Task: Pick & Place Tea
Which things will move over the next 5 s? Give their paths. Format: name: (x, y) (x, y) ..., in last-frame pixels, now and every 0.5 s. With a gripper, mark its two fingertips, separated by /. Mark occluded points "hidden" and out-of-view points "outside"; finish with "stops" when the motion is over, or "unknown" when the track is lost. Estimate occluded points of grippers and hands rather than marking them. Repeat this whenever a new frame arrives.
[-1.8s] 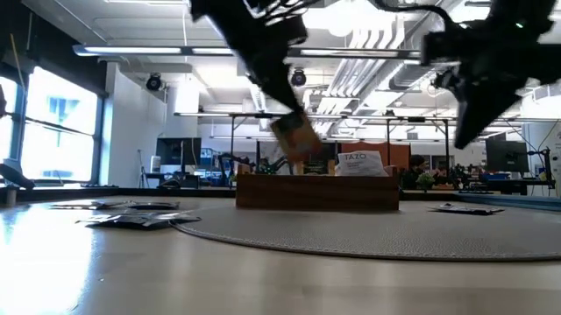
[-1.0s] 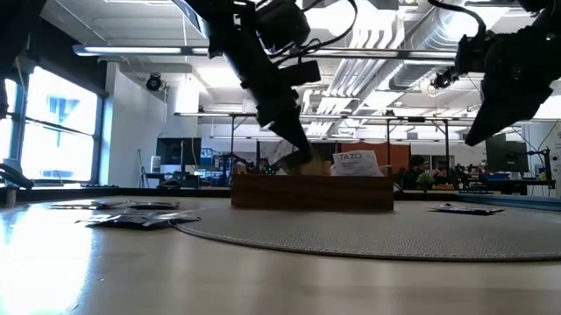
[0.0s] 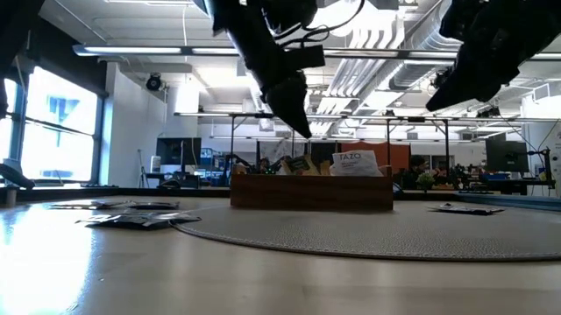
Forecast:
robot's left gripper: (307, 133)/(310, 136) (293, 146)/(300, 147) (285, 169)/(292, 172) (288, 171)/(288, 172) (288, 165)/(288, 165) (288, 162)/(288, 162) (288, 151)/(290, 157) (293, 145)/(296, 150) (252, 89)/(255, 91) (209, 38)/(213, 37) (167, 121)/(170, 120)
robot's right gripper: (428, 110)/(428, 110) (426, 107)/(426, 107) (426, 107)/(426, 107) (426, 107)/(426, 107) (426, 107)/(426, 107) (426, 107)/(426, 107) (426, 107)/(426, 107) (426, 107)/(426, 107) (416, 95)/(416, 96) (352, 89)/(352, 90) (294, 162)/(294, 162)

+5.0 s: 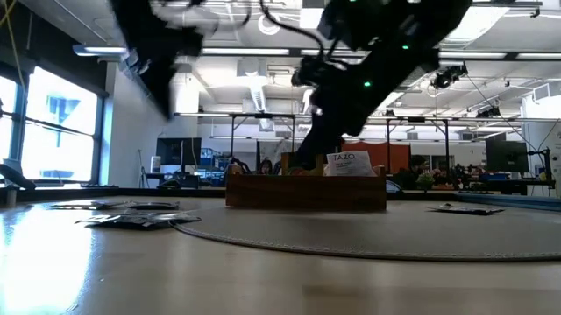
robot's left gripper: (167, 121)/(170, 120) (133, 154)/(135, 154) (100, 156)/(98, 151) (111, 170)/(106, 174) (120, 190)/(111, 197) (115, 187)/(104, 192) (129, 186)/(119, 190) (137, 195)/(127, 196) (129, 207)/(119, 207) (122, 210)/(116, 210) (110, 205)/(110, 205)
robot's right gripper: (294, 162)/(294, 162) (300, 149)/(300, 149) (307, 83)/(307, 83) (306, 82)/(306, 82) (303, 84)/(303, 84) stops

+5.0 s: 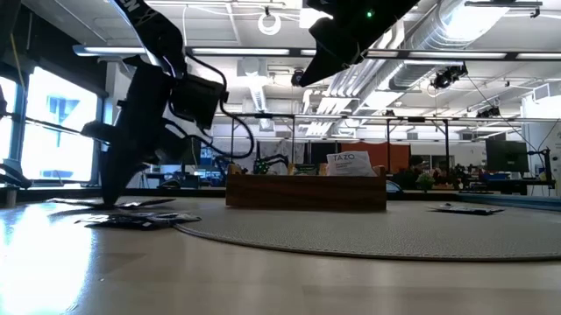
yellow tea packet 1: (303, 185) (303, 185) (303, 185) hidden hidden hidden (301, 185) (301, 185) (301, 185) (301, 185) (322, 185)
yellow tea packet 2: (89, 204) (109, 202) (204, 179) (309, 186) (306, 186) (304, 196) (301, 205) (301, 207) (301, 207) (301, 207) (334, 208)
wooden tea box: (306, 192) (306, 192) (306, 192) (306, 192) (306, 192) (305, 192) (304, 192) (303, 192) (303, 192) (303, 192) (325, 192)
round gray placemat: (384, 230) (384, 230) (384, 230) (384, 230) (384, 230) (384, 230) (384, 230) (384, 230) (384, 230) (384, 230) (416, 231)
dark tea packet: (466, 210) (466, 210) (466, 210) (466, 210) (466, 210) (466, 210) (466, 210) (466, 210) (466, 210) (466, 210) (487, 209)
robot's left gripper: (110, 205)/(110, 205) (131, 187)/(131, 187) (210, 151)/(210, 151) (295, 116)/(295, 116) (297, 131)/(298, 130) (296, 155)/(300, 152) (293, 182)/(297, 183) (294, 179)/(295, 179) (292, 155)/(297, 151) (240, 199)/(243, 201) (260, 210)/(264, 209)
robot's right gripper: (302, 85)/(302, 85) (302, 86)/(303, 85) (348, 96)/(348, 96) (404, 94)/(404, 94) (403, 91)/(403, 91) (401, 90)/(402, 90) (401, 90)/(401, 90) (400, 90)/(400, 90) (396, 89)/(396, 89) (347, 125)/(347, 125) (345, 171)/(345, 171)

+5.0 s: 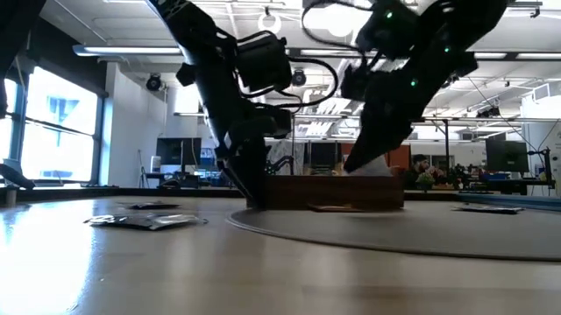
yellow tea packet 1: (322, 185) (325, 185) (308, 185) (304, 185) (305, 185) (305, 185) (305, 185) (306, 185) (302, 185) (296, 185) (295, 185)
yellow tea packet 2: (334, 208) (341, 208) (313, 208) (308, 207) (313, 207) (313, 207) (313, 207) (313, 207) (305, 207) stops
wooden tea box: (325, 192) (330, 192) (311, 192) (306, 192) (308, 192) (308, 192) (308, 192) (309, 192) (304, 192) (298, 191) (296, 191)
round gray placemat: (416, 231) (422, 231) (393, 232) (391, 232) (398, 231) (398, 231) (398, 231) (398, 231) (386, 229) (376, 228) (380, 228)
shiny foil tea packet: (146, 221) (146, 221) (107, 221) (90, 220) stops
dark tea packet: (487, 209) (487, 209) (479, 210) (472, 210) (471, 209) (471, 209) (471, 209) (471, 209) (463, 209) (455, 209) (456, 209)
robot's left gripper: (260, 210)/(264, 209) (256, 207)/(261, 206) (258, 191)/(262, 190) (260, 188)/(264, 187) (268, 185)/(274, 181) (236, 115)/(239, 106) (228, 148)/(231, 135) (273, 189)/(283, 178) (280, 204)/(292, 196) (272, 207)/(284, 201) (274, 212)/(286, 206)
robot's right gripper: (345, 171)/(345, 171) (364, 195)/(364, 195) (380, 223)/(380, 223) (358, 209)/(358, 209) (351, 189)/(351, 189) (362, 194)/(362, 194) (353, 189)/(353, 189) (357, 193)/(357, 193) (352, 211)/(352, 211) (335, 204)/(335, 204) (331, 202)/(331, 202)

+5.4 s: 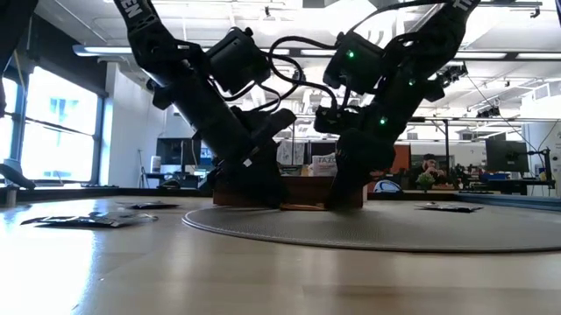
yellow tea packet 2: (304, 207) (310, 205) (317, 192) (320, 190) (318, 207) stops
round gray placemat: (382, 227) (387, 228) (389, 229) (389, 229) (389, 229) (389, 229) (390, 229) (392, 229) (394, 228) (397, 228) (399, 227)
robot's left gripper: (278, 212)/(287, 207) (290, 207)/(290, 207) (298, 186)/(298, 186) (282, 145)/(282, 145) (292, 139)/(292, 139) (283, 162)/(288, 152) (278, 181)/(284, 173) (279, 206)/(286, 203) (287, 210)/(294, 207) (292, 208)/(298, 205) (295, 213)/(302, 211)
robot's right gripper: (329, 215)/(329, 215) (330, 212)/(330, 212) (346, 137)/(346, 137) (353, 114)/(353, 114) (358, 137)/(358, 137) (340, 175)/(340, 174) (341, 176)/(347, 178) (348, 202)/(358, 205) (336, 200)/(346, 203) (334, 197)/(343, 200) (332, 209)/(342, 212)

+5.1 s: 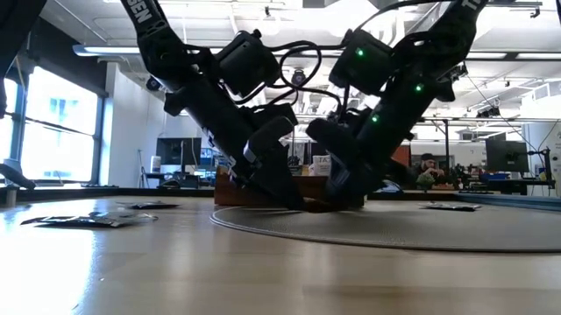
yellow tea packet 2: (322, 206) (323, 205) (323, 205) (314, 194) (297, 137) (287, 136) (286, 159) (287, 170) (288, 182) stops
round gray placemat: (400, 227) (400, 227) (400, 227) (386, 228) stops
robot's left gripper: (295, 213)/(302, 211) (297, 211)/(303, 210) (298, 211)/(304, 210) (281, 202)/(287, 199) (265, 128)/(270, 117) (216, 55)/(219, 44) (205, 69)/(210, 63) (204, 70)/(209, 65) (202, 71)/(206, 67) (150, 82)/(157, 82) (106, 114)/(113, 113)
robot's right gripper: (326, 207)/(335, 210) (324, 208)/(334, 212) (325, 208)/(325, 209) (324, 189)/(324, 189) (297, 115)/(297, 115) (293, 135)/(293, 135) (288, 144)/(288, 144) (293, 161)/(293, 156) (288, 142)/(291, 131) (304, 88)/(305, 79) (409, 106)/(408, 104)

